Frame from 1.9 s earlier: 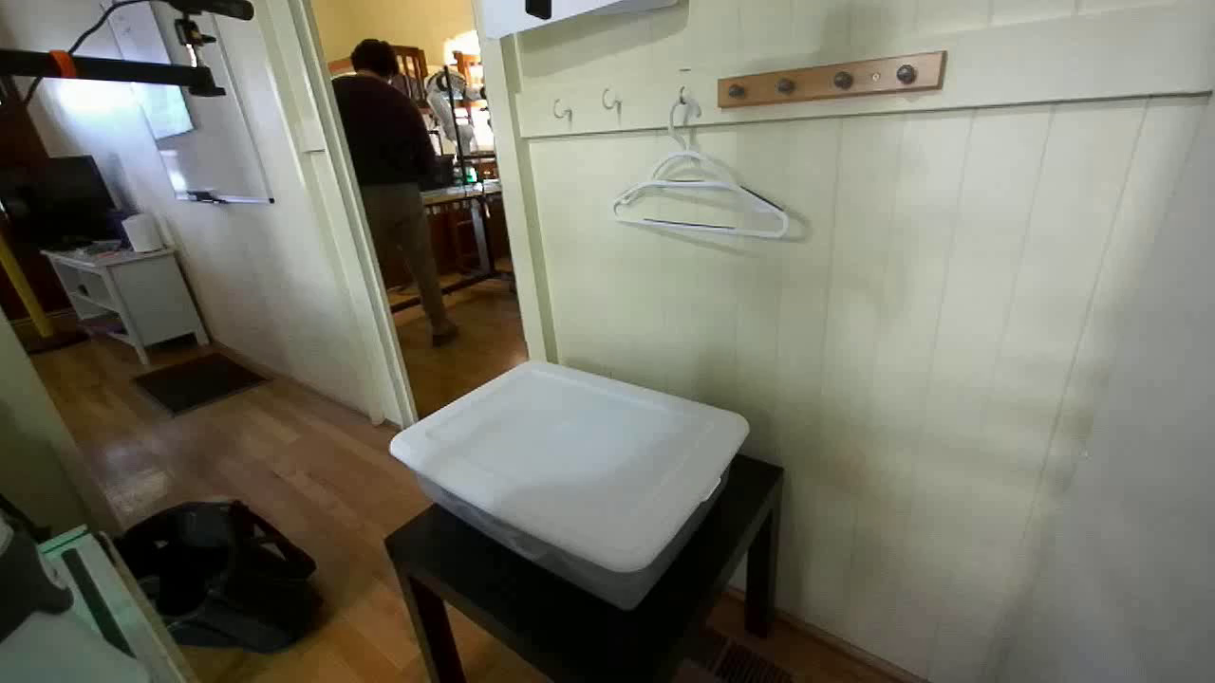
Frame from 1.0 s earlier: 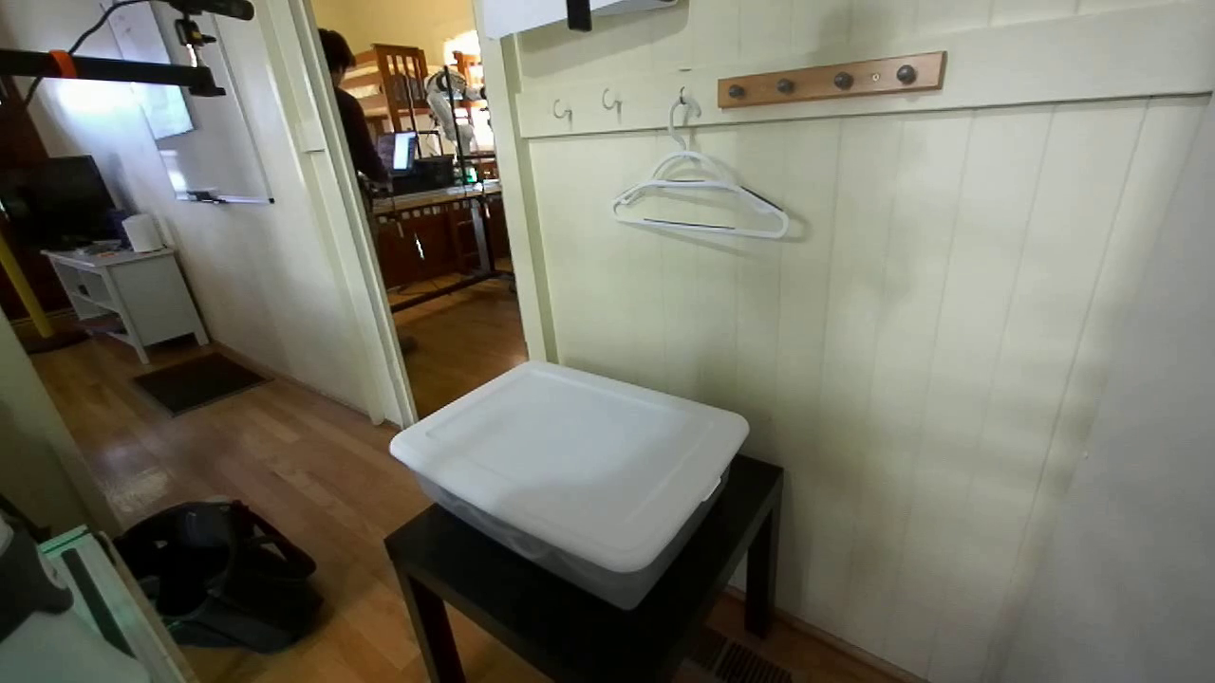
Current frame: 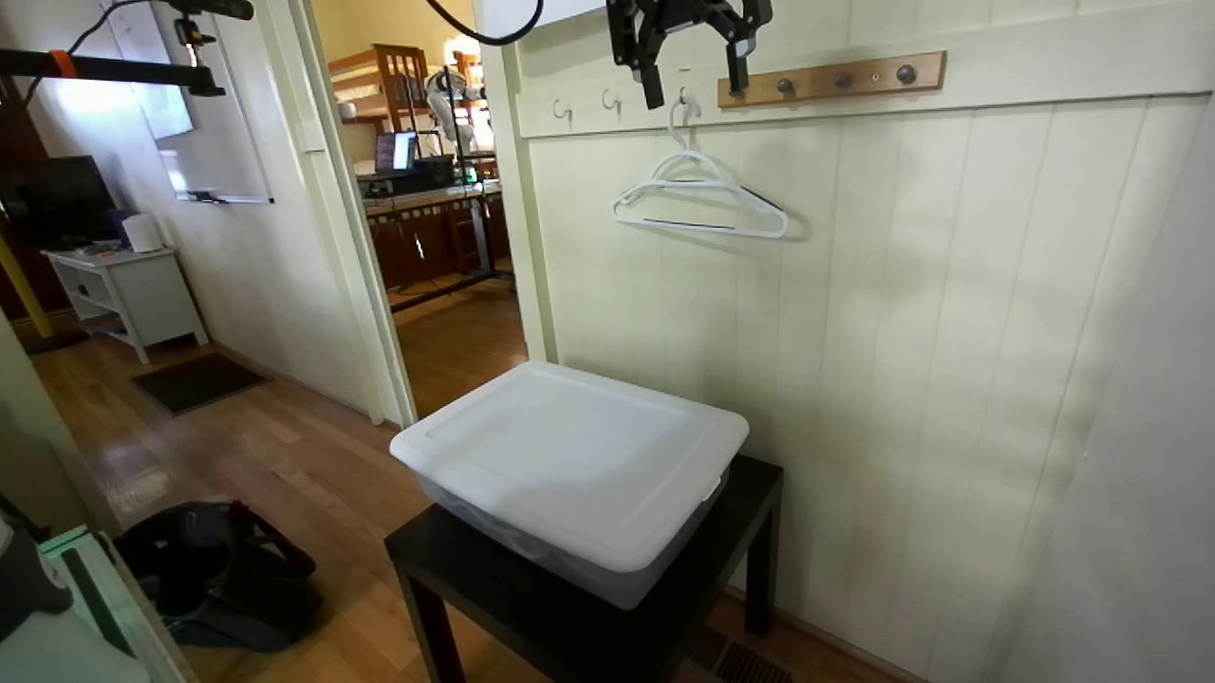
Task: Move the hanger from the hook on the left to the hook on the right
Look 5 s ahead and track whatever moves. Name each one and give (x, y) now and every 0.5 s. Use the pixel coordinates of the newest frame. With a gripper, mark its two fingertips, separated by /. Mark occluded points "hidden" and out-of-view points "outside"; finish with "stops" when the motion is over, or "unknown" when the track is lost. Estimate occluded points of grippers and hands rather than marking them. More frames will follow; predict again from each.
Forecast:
gripper: (738, 88)/(660, 107) (758, 116)/(681, 135) (763, 162)/(693, 173) (771, 176)/(704, 186) (782, 165)/(716, 182) (779, 160)/(721, 189) (770, 170)/(718, 202) (785, 183)/(733, 216) (784, 185)/(736, 216) (770, 197)/(750, 210) (770, 204)/(770, 204)

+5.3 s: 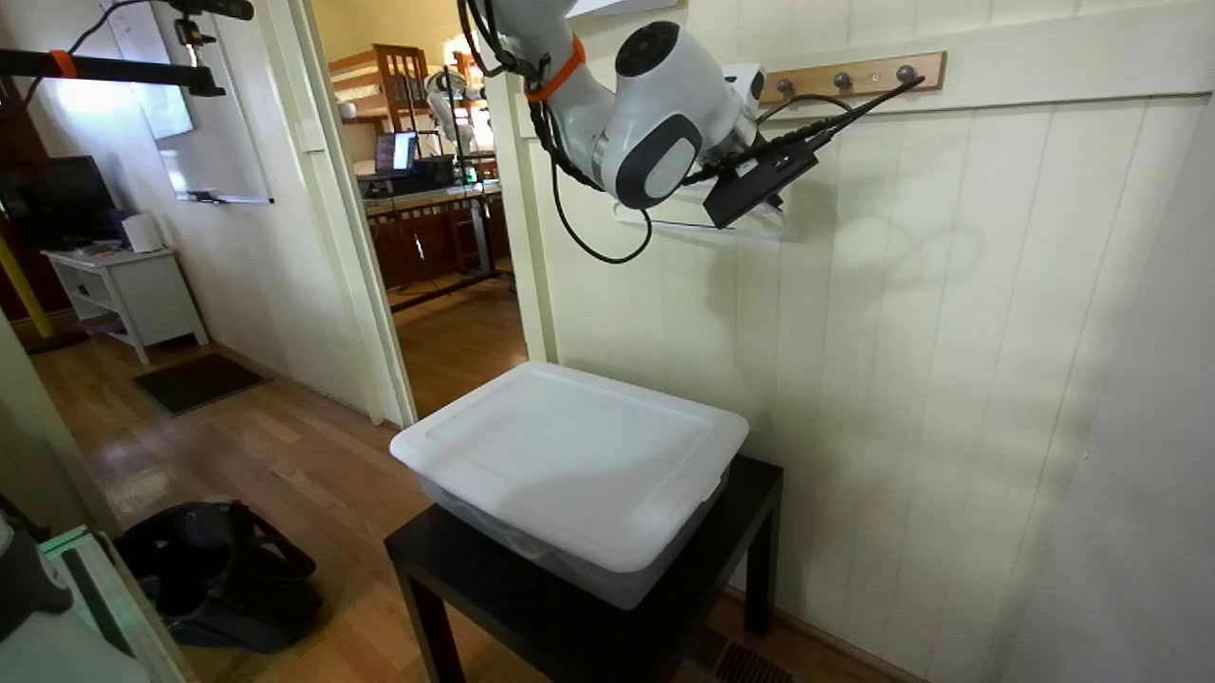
gripper: (775, 199)/(775, 199) (776, 177)/(774, 178) (786, 156)/(755, 180) (789, 167)/(734, 202) (766, 184)/(712, 212) (761, 184)/(713, 213) (765, 173)/(721, 207) (769, 180)/(733, 211) (759, 197)/(747, 206) (758, 192)/(750, 199) (758, 173)/(750, 180)

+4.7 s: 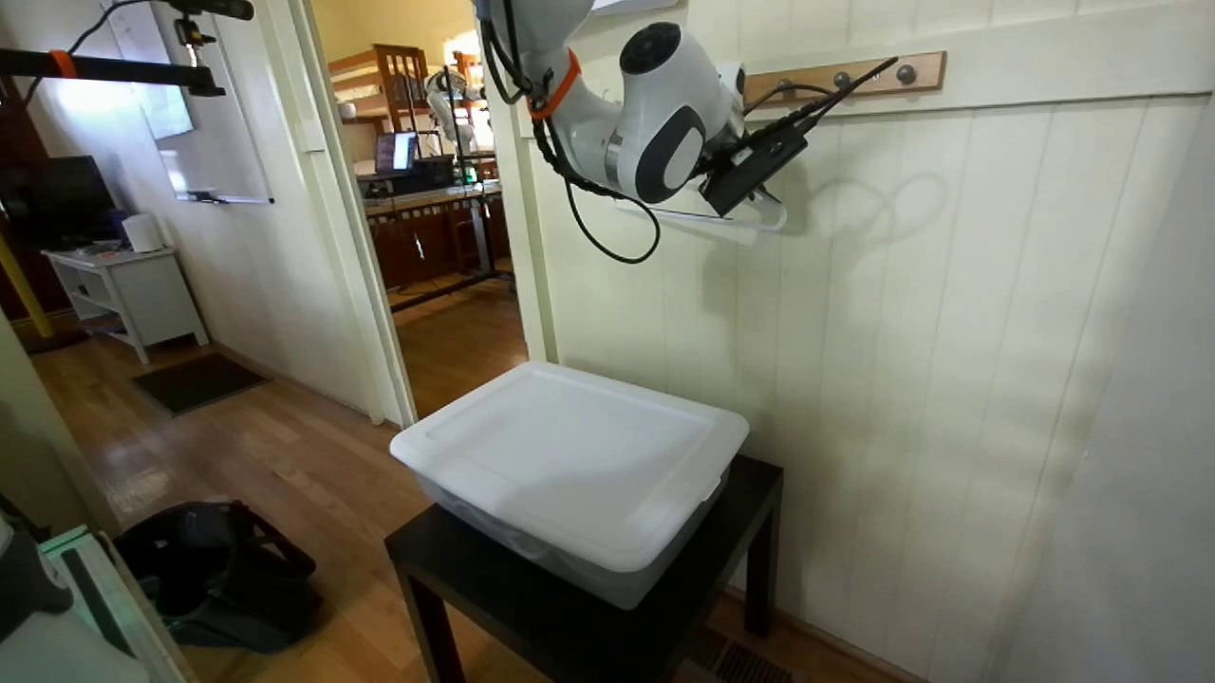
white plastic hanger: (697, 175) (695, 158) (698, 161) (712, 163) (734, 163) (744, 162) (753, 161) (752, 161) (747, 166) (744, 172) (744, 176)
gripper: (758, 187)/(751, 194) (756, 171)/(747, 179) (763, 178)/(754, 186) (775, 177)/(767, 185) (799, 172)/(790, 181) (803, 170)/(794, 179) (813, 168)/(804, 177) (815, 166)/(806, 175) (817, 175)/(808, 183) (806, 191)/(797, 198) (810, 198)/(802, 206)

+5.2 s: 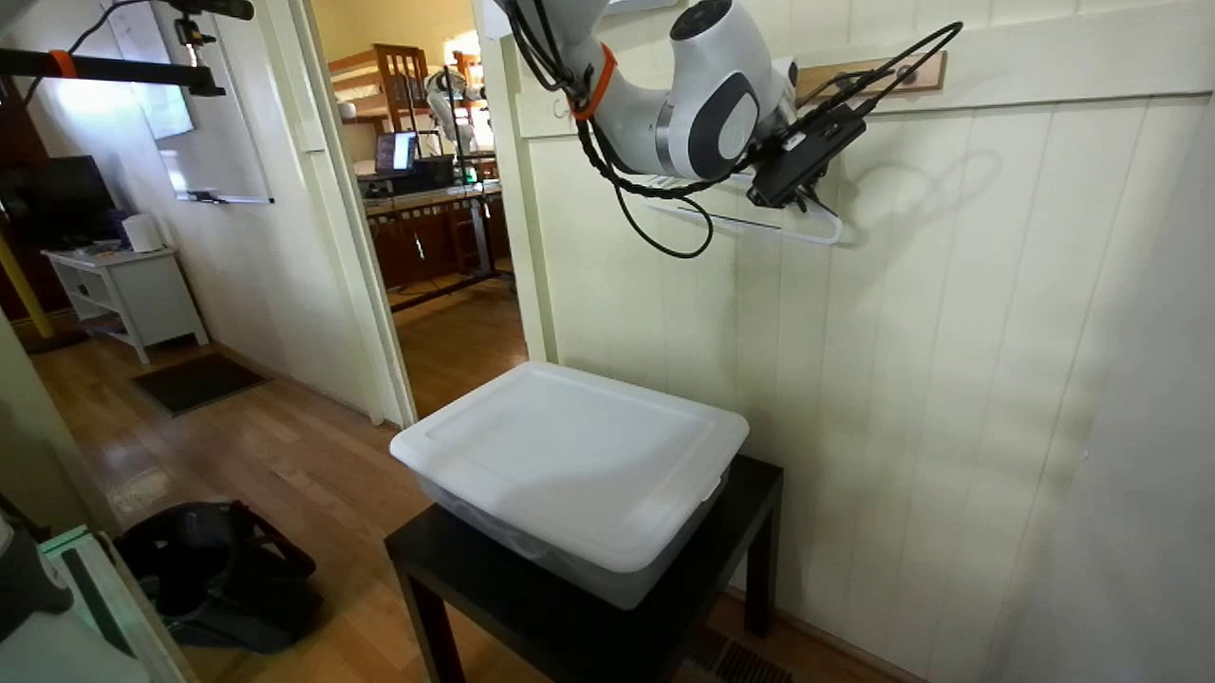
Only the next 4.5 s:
gripper: (811, 199)/(803, 206) (819, 194)/(799, 211) (828, 177)/(782, 215) (828, 174)/(777, 210) (830, 166)/(774, 199) (807, 159)/(748, 191) (761, 178)/(698, 200) (751, 200)/(682, 210) (729, 197)/(665, 205) (718, 194)/(659, 201)

